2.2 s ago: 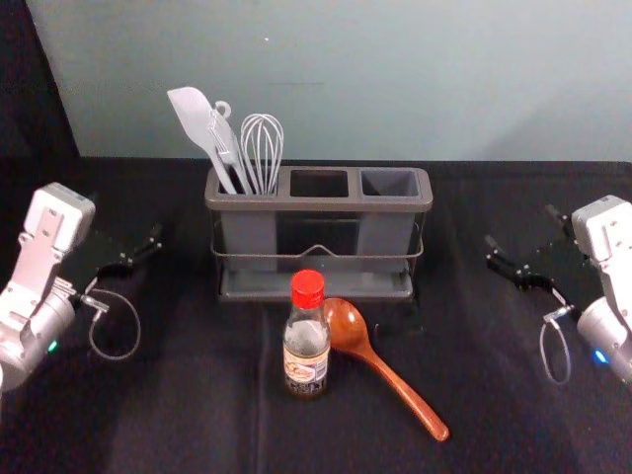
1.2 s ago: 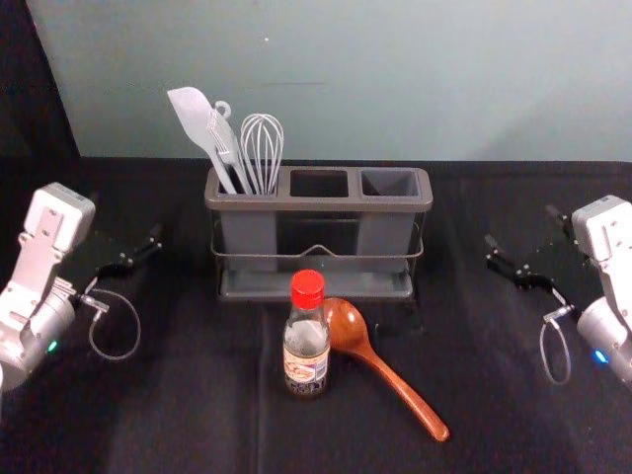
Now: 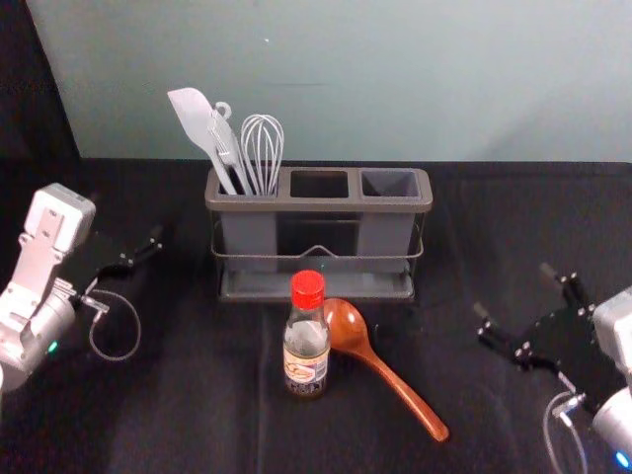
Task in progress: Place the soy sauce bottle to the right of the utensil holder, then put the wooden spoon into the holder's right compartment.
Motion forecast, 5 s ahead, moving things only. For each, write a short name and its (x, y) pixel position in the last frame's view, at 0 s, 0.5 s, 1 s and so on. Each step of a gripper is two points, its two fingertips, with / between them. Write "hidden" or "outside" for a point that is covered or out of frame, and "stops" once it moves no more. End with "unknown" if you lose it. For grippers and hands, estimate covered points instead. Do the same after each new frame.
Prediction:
soy sauce bottle with red cap: (306, 338) (306, 338) (306, 338) (306, 338) (306, 338) (307, 336) (320, 319) (382, 293) (475, 276) (486, 249) (463, 234)
robot's right gripper: (482, 310)/(544, 272) (423, 345)/(486, 302) (333, 352)/(395, 302) (284, 320)/(343, 272) (276, 308)/(332, 265) (289, 293)/(319, 271) (300, 275)/(323, 257) (376, 240)/(401, 223) (479, 231)/(503, 218) (496, 195)/(518, 184) (463, 184)/(483, 175)

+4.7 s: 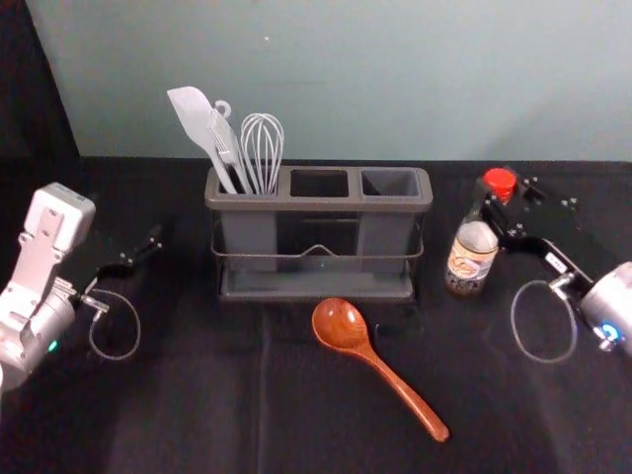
soy sauce bottle with red cap: (478, 237) (453, 232) (445, 234) stops
robot's right gripper: (484, 186)/(505, 176) (459, 183)/(479, 174) (452, 185)/(472, 176) (453, 174)/(496, 155) (431, 195)/(490, 165) (367, 279)/(425, 242) (344, 307)/(399, 272) (345, 305)/(400, 270) (345, 324)/(398, 292) (342, 324)/(393, 290) (319, 335)/(367, 302)

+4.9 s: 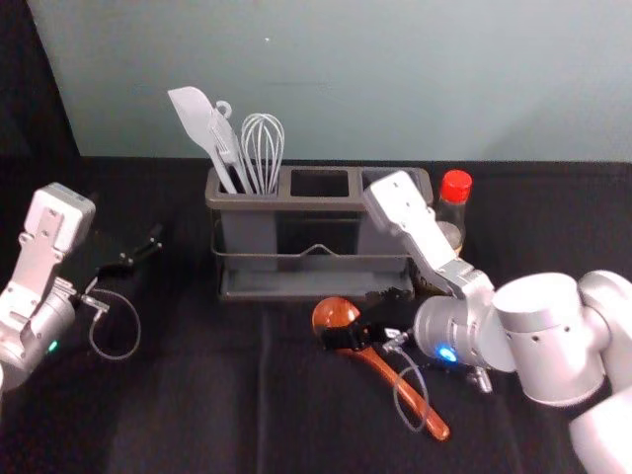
wooden spoon: (373, 361) (373, 361) (373, 361) (373, 361) (384, 349) (394, 338) (422, 301) (444, 278) (448, 276) (440, 216) (421, 144)
robot's right gripper: (324, 333)/(372, 300) (312, 341)/(360, 307) (315, 341)/(363, 307) (315, 341)/(362, 306) (318, 336)/(357, 307) (322, 312)/(365, 280) (359, 263)/(409, 229) (395, 230)/(450, 196) (394, 229)/(450, 195) (394, 183)/(451, 147) (366, 87)/(418, 51)

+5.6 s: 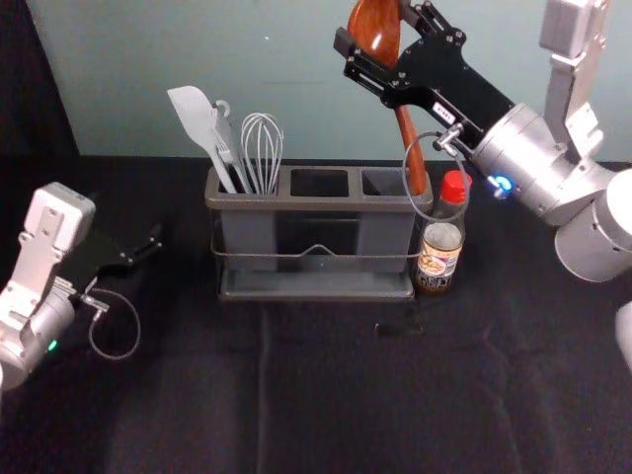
wooden spoon: (393, 77) (379, 66) (379, 106) (383, 145) (386, 166) (379, 181) (375, 188) stops
robot's right gripper: (345, 38)/(395, 2) (341, 20)/outside (345, 48)/(397, 24) (354, 89)/(403, 67) (359, 111)/(406, 90) (357, 118)/(411, 93) (359, 113)/(417, 88) (424, 7)/outside outside (518, 141)/(580, 120) (495, 192)/(551, 169)

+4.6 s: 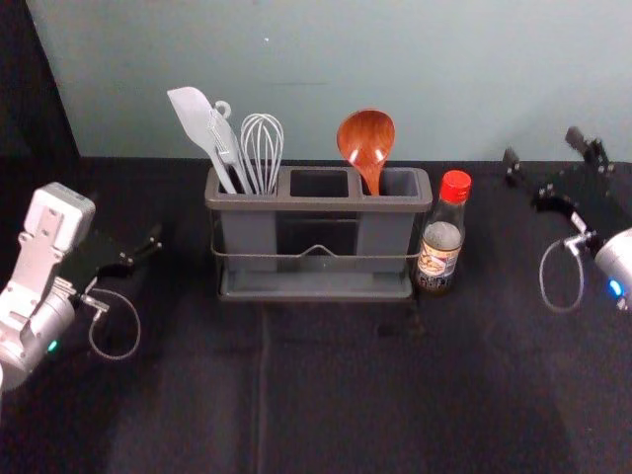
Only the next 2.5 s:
robot's right gripper: (512, 156)/(573, 135) (492, 192)/(549, 169) (482, 195)/(538, 171) stops

